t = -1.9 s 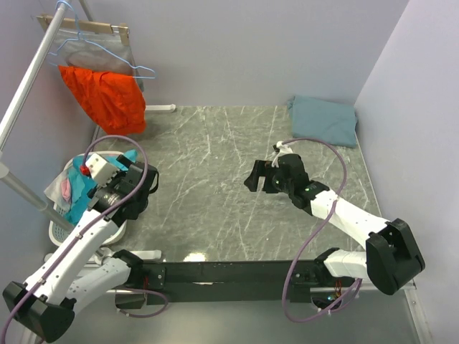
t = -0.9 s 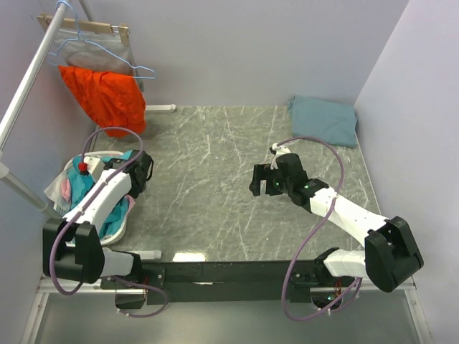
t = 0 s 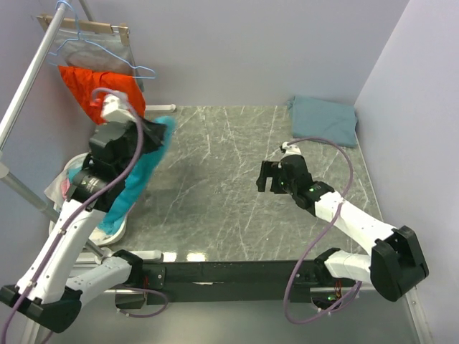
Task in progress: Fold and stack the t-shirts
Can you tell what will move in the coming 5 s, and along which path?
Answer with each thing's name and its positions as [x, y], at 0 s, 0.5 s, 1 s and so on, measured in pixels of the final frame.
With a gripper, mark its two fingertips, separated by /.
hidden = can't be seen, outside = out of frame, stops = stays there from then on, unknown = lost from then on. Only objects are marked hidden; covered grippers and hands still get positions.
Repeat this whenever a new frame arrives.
teal t-shirt: [129, 178] [214, 205] [221, 212] [222, 214] [225, 215] [229, 216] [234, 215] [238, 214] stops
robot's left gripper: [166, 126]/[166, 126] [258, 212]/[259, 212] [209, 184]/[233, 183] [180, 209]/[203, 201] [173, 208]/[190, 200] [180, 191]/[180, 191] [173, 184]/[173, 184] [167, 218]/[189, 207] [176, 199]/[199, 190] [181, 207]/[203, 199] [185, 207]/[206, 200]
robot's right gripper: [258, 181]/[280, 182] [288, 165]/[312, 171] [265, 182]/[288, 182] [240, 205]/[256, 199] [235, 206]/[241, 203] [257, 173]/[257, 173] [305, 167]/[305, 167] [296, 191]/[314, 198] [272, 185]/[292, 187] [254, 173]/[273, 172] [255, 169]/[263, 168]

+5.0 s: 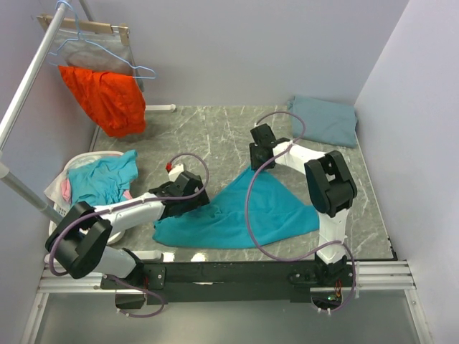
teal t-shirt: [240, 216] [245, 210] [245, 190] [246, 193] [247, 193] [247, 193] [251, 195] [233, 185] [250, 178] [260, 182] [262, 185]
robot's left gripper: [185, 207]/[206, 200] [205, 187]/[205, 187] [242, 138]/[248, 137] [213, 168]/[232, 164] [216, 200]/[235, 195] [225, 208]/[243, 204] [247, 222]/[247, 222] [208, 194]/[208, 194] [182, 166]/[200, 163] [192, 198]/[208, 196] [188, 183]/[206, 180]
robot's right gripper: [255, 169]/[263, 168] [268, 182]/[268, 182] [254, 210]/[258, 209] [272, 164]/[290, 166] [247, 142]/[262, 143] [238, 147]/[250, 147] [250, 153]/[250, 153] [282, 139]/[282, 139] [301, 136]/[301, 136] [293, 151]/[293, 151] [289, 149]/[289, 149]

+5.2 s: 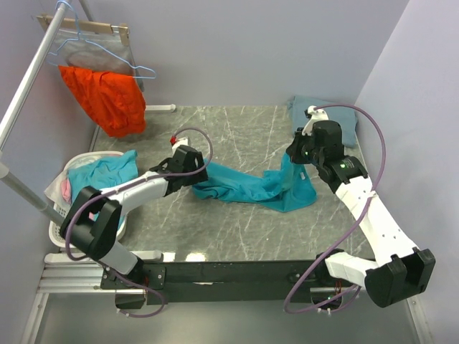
teal t-shirt: [262, 185] [262, 185] [262, 185] [262, 185] [262, 185] [258, 183] [232, 174] [227, 196] [249, 227] [243, 215] [244, 202]
robot's left gripper: [187, 179]/[205, 175] [196, 179]/[199, 178] [198, 177]/[198, 177] [195, 183]/[200, 182] [199, 183]/[199, 183] [195, 150]/[195, 150] [158, 132]/[158, 132] [76, 138]/[76, 138] [168, 157]/[168, 157] [176, 161]/[176, 161] [157, 139]/[165, 136]
robot's right gripper: [288, 150]/[288, 150] [288, 150]/[288, 150] [288, 150]/[288, 150] [288, 150]/[288, 150] [288, 150]/[288, 150] [296, 146]/[296, 146] [324, 140]/[324, 140] [352, 164]/[352, 164] [297, 136]/[297, 136] [297, 148]/[297, 148] [297, 124]/[317, 131]

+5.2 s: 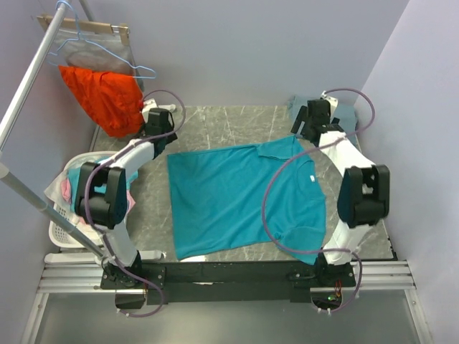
robot's left gripper: [161, 139]/[171, 134] [190, 189]/[200, 186] [184, 201]/[194, 197] [164, 193]/[173, 189] [163, 159]/[179, 150] [152, 157]/[166, 147] [157, 153]/[170, 143] [158, 152]/[171, 142] [161, 151]/[173, 142] stops
robot's right gripper: [299, 129]/[320, 137] [288, 171]/[309, 179] [287, 193]/[307, 202] [285, 199]/[306, 208] [289, 144]/[309, 154] [286, 148]/[300, 157] [282, 148]/[292, 155] [283, 151]/[291, 157] [281, 153]/[288, 158] [279, 154]/[285, 159] [281, 157]/[288, 161]

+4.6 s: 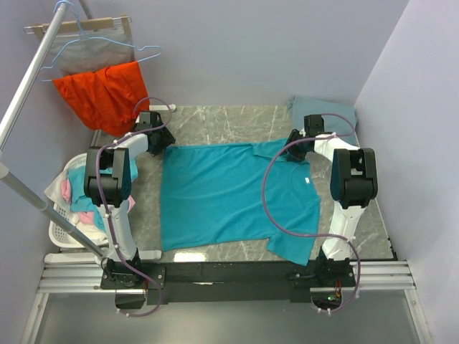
teal t-shirt: [240, 196] [240, 196] [240, 196] [240, 196] [240, 196] [240, 200] [241, 203] [241, 205] [241, 205] [239, 203] [236, 192]
robot's left gripper: [162, 151]/[174, 142] [162, 151]/[174, 143] [163, 151]/[175, 143] [169, 147]/[169, 147] [171, 146]/[171, 146] [170, 150]/[170, 150] [168, 171]/[168, 170] [158, 186]/[170, 180] [165, 163]/[180, 154] [179, 177]/[193, 170] [178, 156]/[193, 150]
robot's right gripper: [280, 155]/[287, 159] [281, 157]/[287, 161] [283, 159]/[283, 159] [283, 158]/[283, 158] [288, 149]/[288, 149] [295, 152]/[295, 152] [302, 169]/[302, 169] [299, 184]/[312, 190] [291, 163]/[303, 169] [285, 169]/[296, 175] [287, 163]/[297, 169]

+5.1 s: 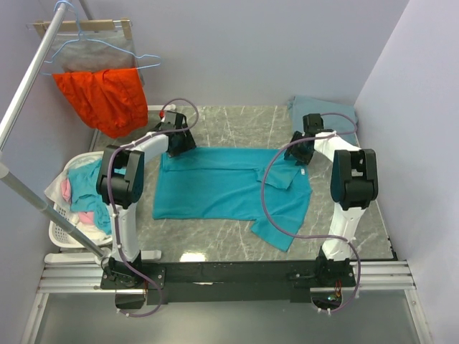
teal t-shirt: [235, 188] [235, 188] [235, 188] [235, 188] [235, 188] [235, 188] [235, 186] [234, 184] [232, 180] [233, 175] [233, 174]
robot's left gripper: [178, 154]/[193, 148] [168, 147]/[185, 139] [157, 201]/[173, 190] [146, 220]/[159, 205] [148, 224]/[156, 214] [151, 222]/[155, 218] [153, 218]/[153, 218] [153, 214]/[153, 214] [154, 200]/[154, 200] [156, 186]/[156, 186] [159, 172]/[159, 172]
robot's right gripper: [286, 158]/[296, 164] [288, 150]/[301, 156] [281, 205]/[294, 211] [278, 228]/[291, 235] [281, 233]/[294, 241] [282, 238]/[287, 241] [287, 231]/[287, 231] [295, 216]/[295, 216] [297, 200]/[297, 200] [300, 184]/[300, 184] [289, 166]/[289, 166]

